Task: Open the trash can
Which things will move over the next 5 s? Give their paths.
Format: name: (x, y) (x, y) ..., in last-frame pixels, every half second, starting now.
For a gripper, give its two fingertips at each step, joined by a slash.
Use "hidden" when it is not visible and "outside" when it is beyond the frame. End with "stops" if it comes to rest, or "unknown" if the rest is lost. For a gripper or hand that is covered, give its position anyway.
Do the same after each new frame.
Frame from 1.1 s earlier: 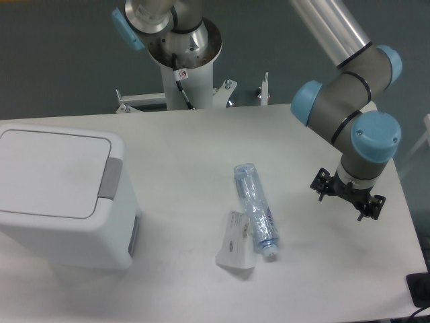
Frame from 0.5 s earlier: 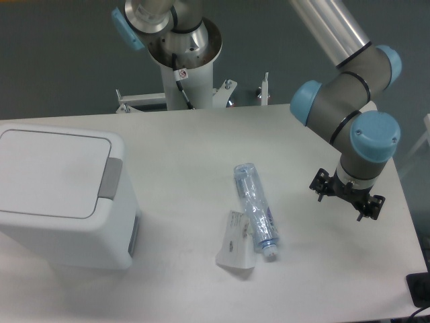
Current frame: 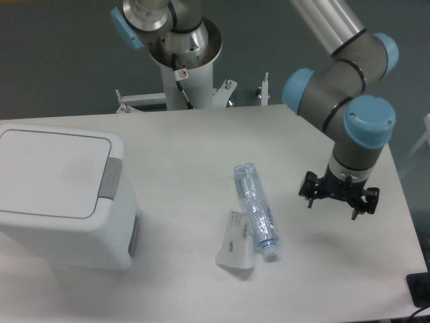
white trash can lid: (52, 174) (52, 174) (52, 174) (52, 174) (52, 174) (52, 174) (52, 174) (40, 168) (19, 158) (5, 151) (5, 151)
gripper: (353, 215)/(312, 205) (333, 224)/(290, 217) (300, 218)/(253, 215) (238, 215)/(187, 210) (170, 183)/(118, 173) (165, 184)/(115, 174) (163, 191)/(113, 181) (163, 191)/(113, 182) (183, 191)/(130, 182) (287, 198)/(240, 195) (340, 207)/(297, 201)

